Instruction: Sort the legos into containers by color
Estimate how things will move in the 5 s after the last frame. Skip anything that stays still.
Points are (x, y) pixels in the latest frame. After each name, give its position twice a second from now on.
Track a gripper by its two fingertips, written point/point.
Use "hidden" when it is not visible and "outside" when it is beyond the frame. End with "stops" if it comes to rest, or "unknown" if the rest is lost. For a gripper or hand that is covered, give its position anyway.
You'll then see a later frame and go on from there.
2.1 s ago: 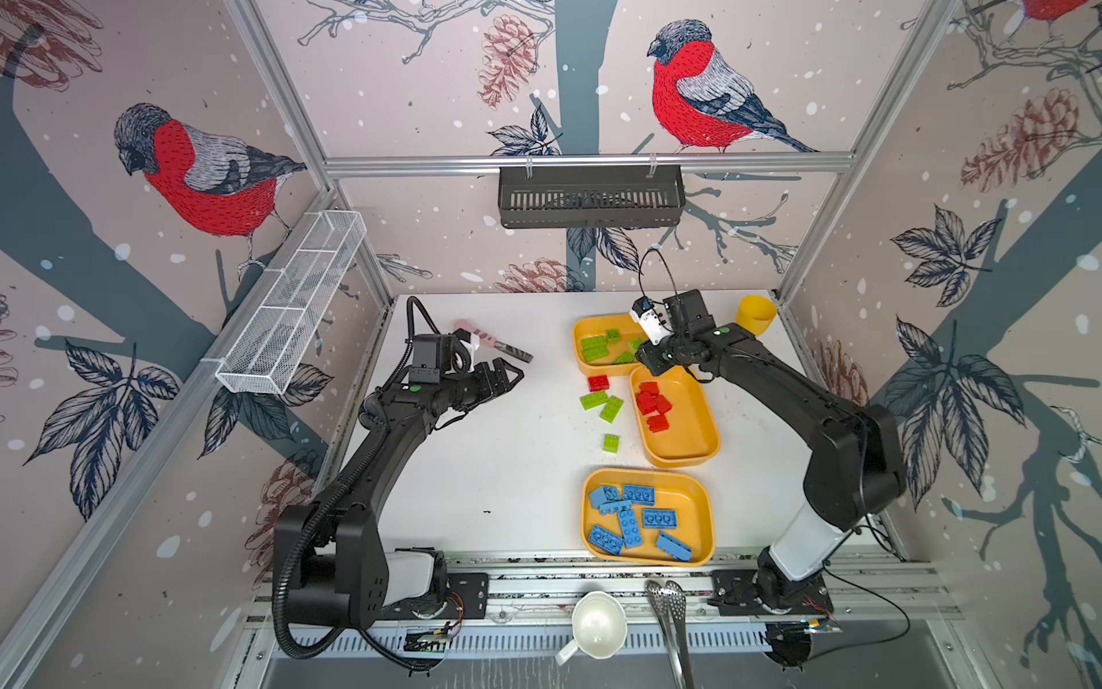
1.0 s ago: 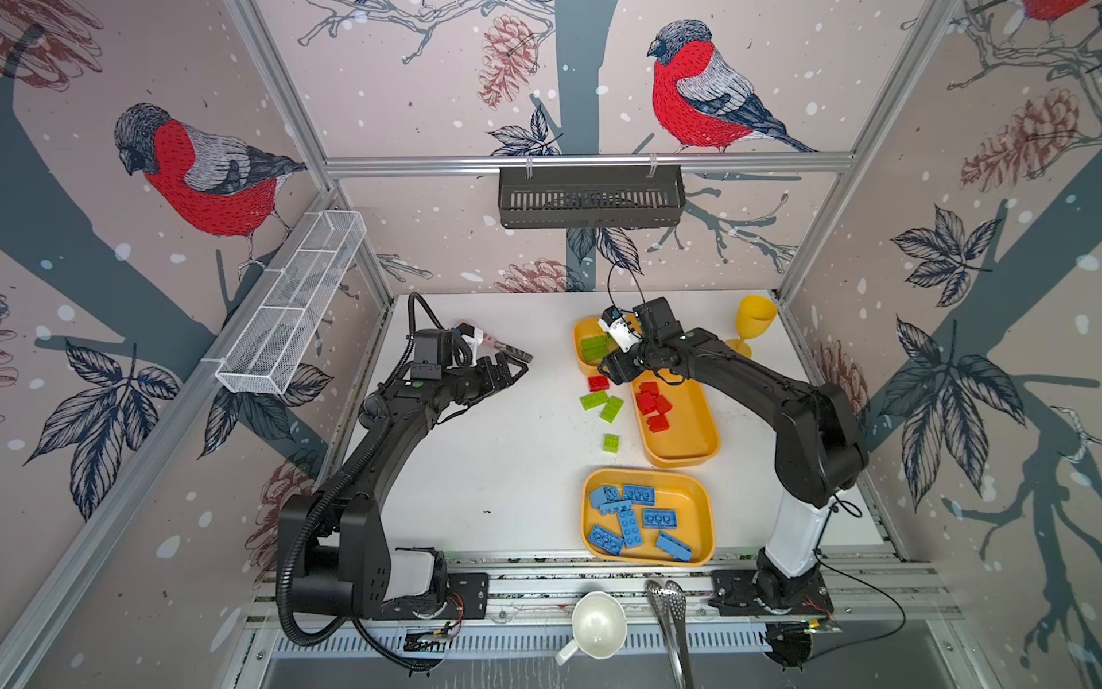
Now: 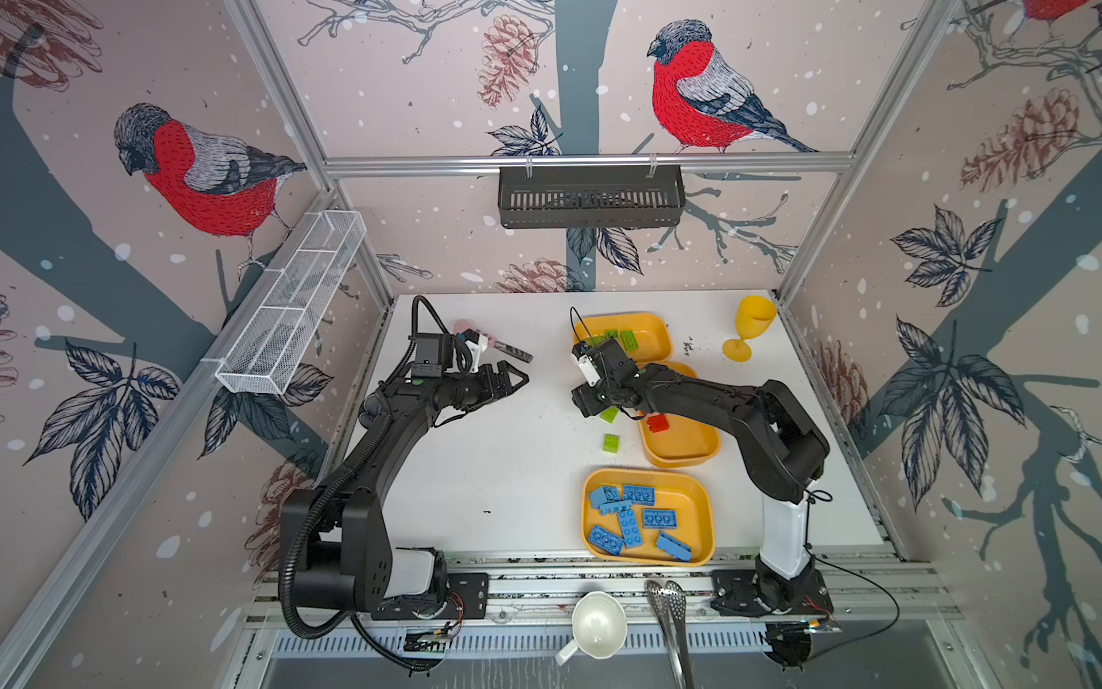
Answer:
robot's left gripper: (500, 391)/(527, 379) (500, 393)/(527, 381) (497, 394)/(524, 383) (494, 392)/(521, 381) (478, 391)/(506, 380) (476, 388)/(503, 376) (476, 386)/(503, 374) (476, 387)/(504, 375) (483, 387)/(507, 374) stops
robot's right gripper: (574, 397)/(596, 384) (572, 393)/(593, 379) (557, 406)/(576, 392) (538, 406)/(556, 390) (545, 393)/(565, 379) (543, 394)/(570, 397) (543, 387)/(565, 391) (555, 383)/(565, 384) (593, 371)/(605, 372) (660, 383)/(672, 385) (661, 378)/(684, 380)

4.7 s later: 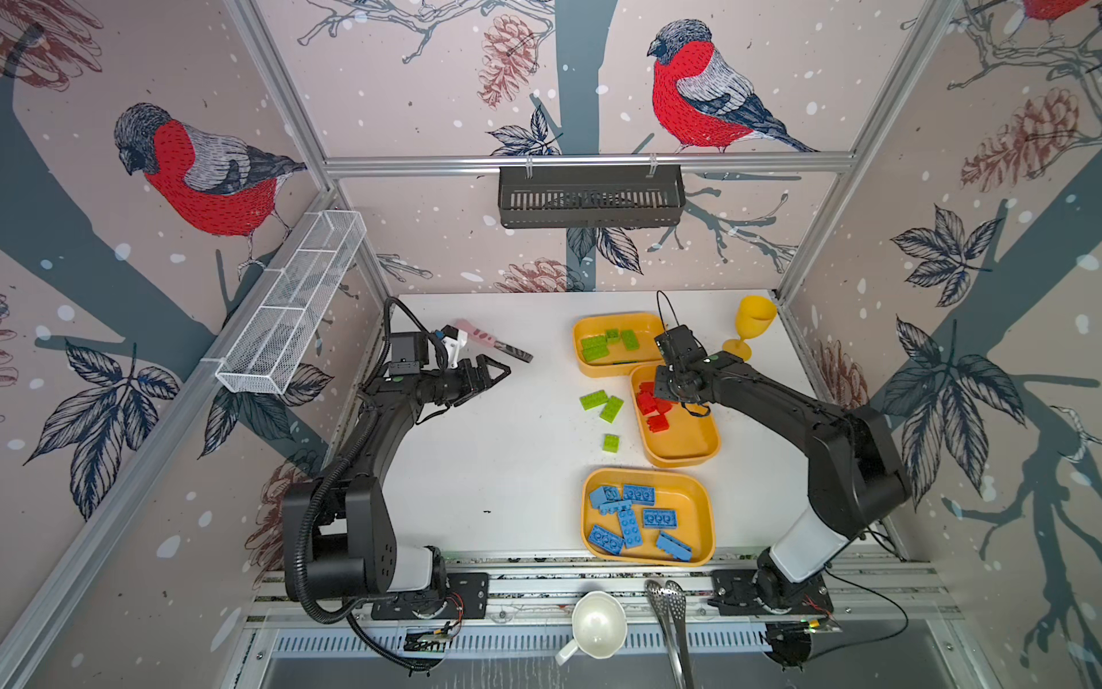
long green lego brick: (611, 408) (611, 408) hidden hidden hidden hidden hidden hidden hidden hidden (642, 341)
robot's right gripper: (662, 383)/(674, 385) (655, 371)/(681, 373) (585, 387)/(612, 392) (588, 407)/(612, 417) (599, 408)/(617, 416) (605, 405)/(619, 411) (595, 396)/(606, 400) (615, 381)/(627, 385) (644, 345)/(655, 349) (645, 329)/(656, 332) (638, 324)/(656, 325)

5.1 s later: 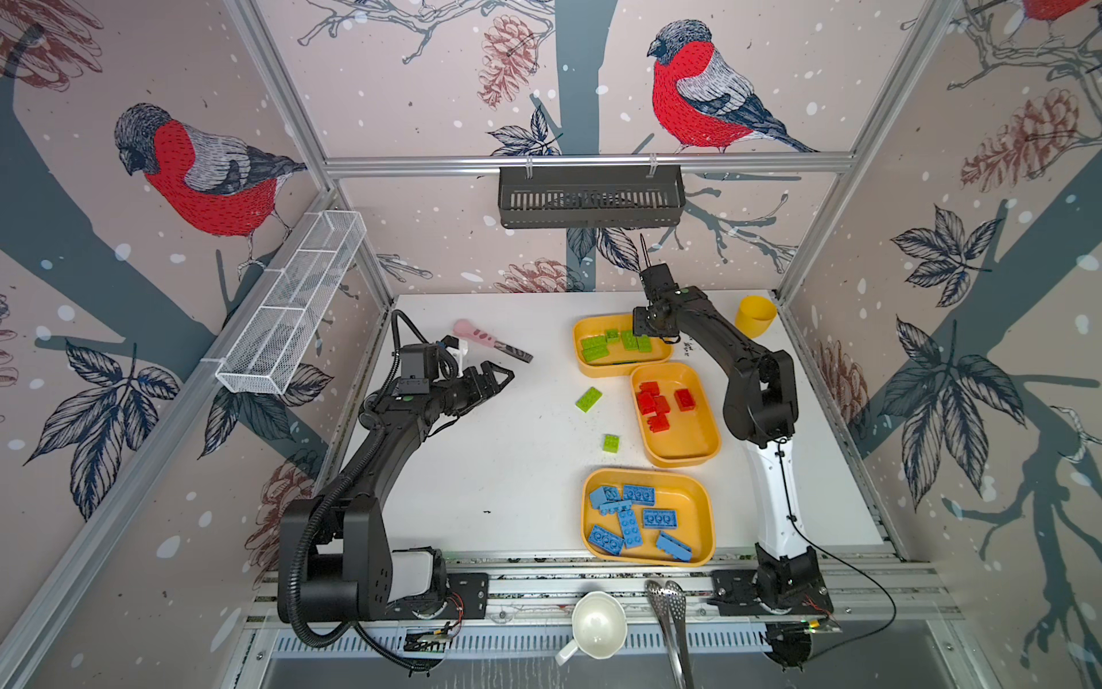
long green lego brick: (589, 398) (589, 398) (589, 398) (589, 398) (589, 398) (597, 387) (635, 341) (615, 351) hidden (615, 351) (615, 351)
robot's right gripper: (637, 323)/(658, 324) (613, 347)/(639, 349) (571, 380)/(598, 391) (578, 388)/(598, 398) (581, 395)/(592, 399) (587, 382)/(598, 386) (637, 332)/(647, 336) (610, 331)/(632, 337) (604, 376)/(631, 383) (586, 430)/(613, 436) (599, 449)/(615, 452)

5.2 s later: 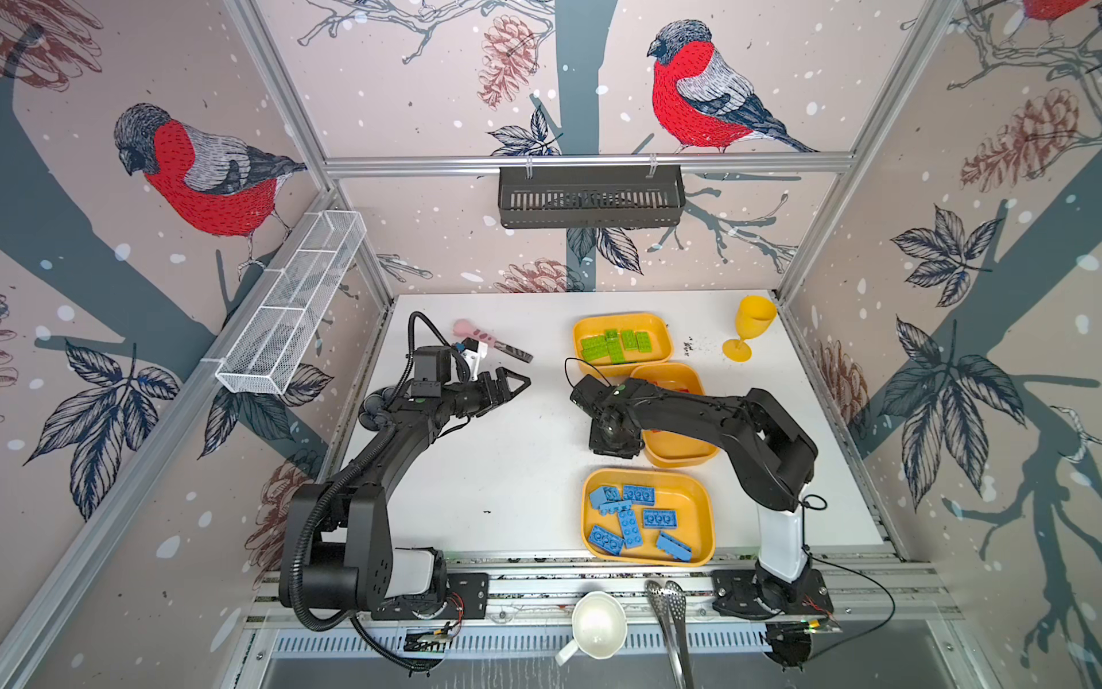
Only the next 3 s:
robot's left gripper: (507, 394)/(529, 382) (507, 393)/(529, 381) (509, 380)/(529, 366) (506, 364)/(528, 350) (452, 368)/(485, 359) (429, 399)/(467, 393) (428, 384)/(467, 380)
robot's right gripper: (601, 447)/(616, 450) (590, 413)/(602, 415) (630, 344)/(641, 347) (643, 328)/(670, 333) (696, 343)/(734, 352) (734, 384)/(772, 396) (725, 383)/(767, 388)

